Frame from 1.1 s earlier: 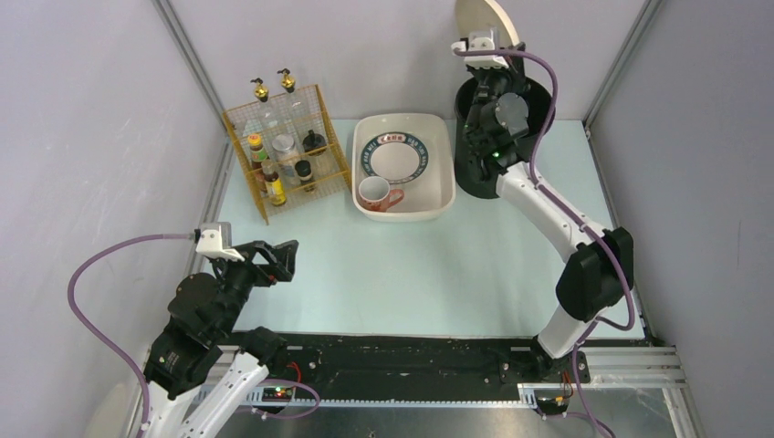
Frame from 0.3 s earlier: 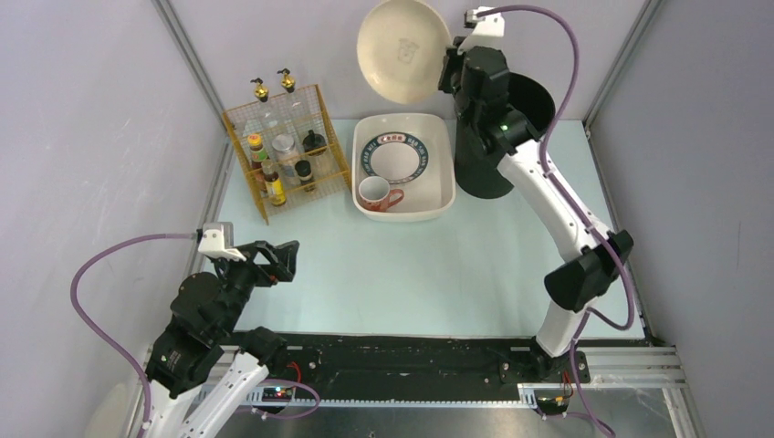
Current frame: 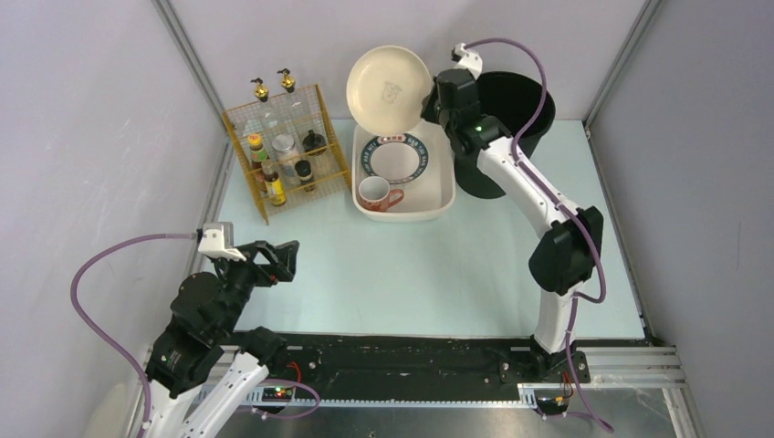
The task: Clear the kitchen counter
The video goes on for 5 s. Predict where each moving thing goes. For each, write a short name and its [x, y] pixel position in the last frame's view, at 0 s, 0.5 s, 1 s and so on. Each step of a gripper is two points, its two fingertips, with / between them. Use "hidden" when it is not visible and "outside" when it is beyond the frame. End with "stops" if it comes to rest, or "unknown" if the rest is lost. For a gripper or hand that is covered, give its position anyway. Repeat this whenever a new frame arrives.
cream plate: [389, 91] [385, 111] [384, 113] [389, 112] [381, 117] [381, 123] [391, 121] [397, 129] [395, 139] [395, 147] [396, 154]
black trash bin: [502, 134] [503, 133] [504, 131] [507, 129] [508, 128] [508, 128] [520, 124] stops
robot's right gripper: [427, 101]/[427, 101] [417, 132]/[417, 132] [416, 129]/[416, 129] [420, 125]/[420, 125] [418, 131]/[418, 131] [408, 137]/[408, 137] [422, 136]/[422, 136] [427, 145]/[427, 145] [423, 153]/[423, 153] [424, 157]/[425, 157] [419, 161]/[432, 168]

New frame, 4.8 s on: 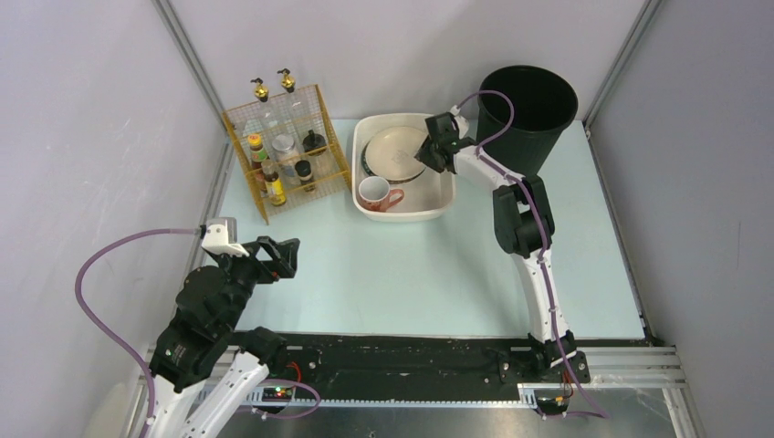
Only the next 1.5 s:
robot's right gripper: [421, 158]/[430, 164] [420, 160]/[445, 171] [403, 172]/[438, 167] [437, 219]/[474, 206]

